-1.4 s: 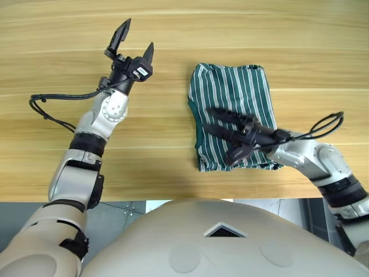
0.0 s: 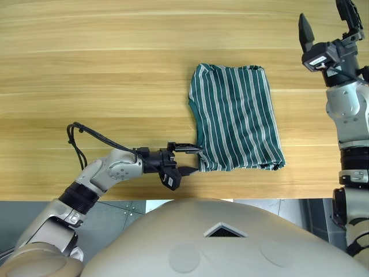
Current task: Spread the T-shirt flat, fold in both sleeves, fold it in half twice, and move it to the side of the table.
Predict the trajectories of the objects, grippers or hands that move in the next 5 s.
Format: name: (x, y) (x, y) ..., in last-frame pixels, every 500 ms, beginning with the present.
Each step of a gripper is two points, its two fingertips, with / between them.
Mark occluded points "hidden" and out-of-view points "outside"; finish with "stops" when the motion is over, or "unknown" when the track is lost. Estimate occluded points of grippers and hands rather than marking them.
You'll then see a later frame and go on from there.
green striped T-shirt: (235, 118) (235, 118) (235, 118) (235, 117) (229, 116) (226, 115) (224, 114) (221, 112) (217, 110) (220, 94) (221, 85)
left gripper: (204, 149)/(199, 170) (207, 149)/(203, 164) (210, 149)/(207, 159) (213, 149)/(210, 154) (201, 152)/(199, 156) (193, 147)/(191, 151) (189, 143)/(187, 147) (185, 146)/(184, 150) (183, 146)/(182, 150) (186, 95)/(186, 100) (183, 79)/(184, 84)
right gripper: (339, 0)/(302, 13) (329, 16)/(297, 31) (319, 31)/(292, 49) (309, 47)/(287, 68) (283, 113)/(275, 131) (265, 145)/(265, 163) (257, 151)/(259, 163) (254, 145)/(256, 149) (261, 129)/(262, 134) (266, 86)/(266, 91) (262, 59)/(257, 70)

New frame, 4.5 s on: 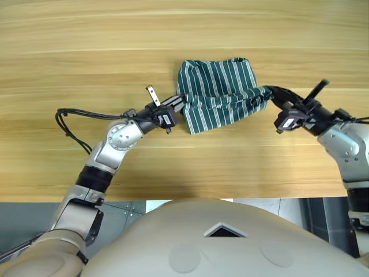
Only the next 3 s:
green striped T-shirt: (220, 94) (221, 85) (222, 76) (220, 73) (217, 72) (256, 81) (324, 95)
left gripper: (186, 95)/(186, 100) (183, 79)/(184, 84) (181, 63)/(183, 68) (147, 60)/(160, 64) (106, 61)/(132, 62) (88, 64)/(120, 64) (87, 69)/(117, 67)
right gripper: (266, 86)/(266, 91) (262, 59)/(257, 70) (258, 33)/(248, 48) (245, 22)/(232, 46) (231, 14)/(215, 48) (268, 31)/(252, 64) (340, 65)/(325, 89)

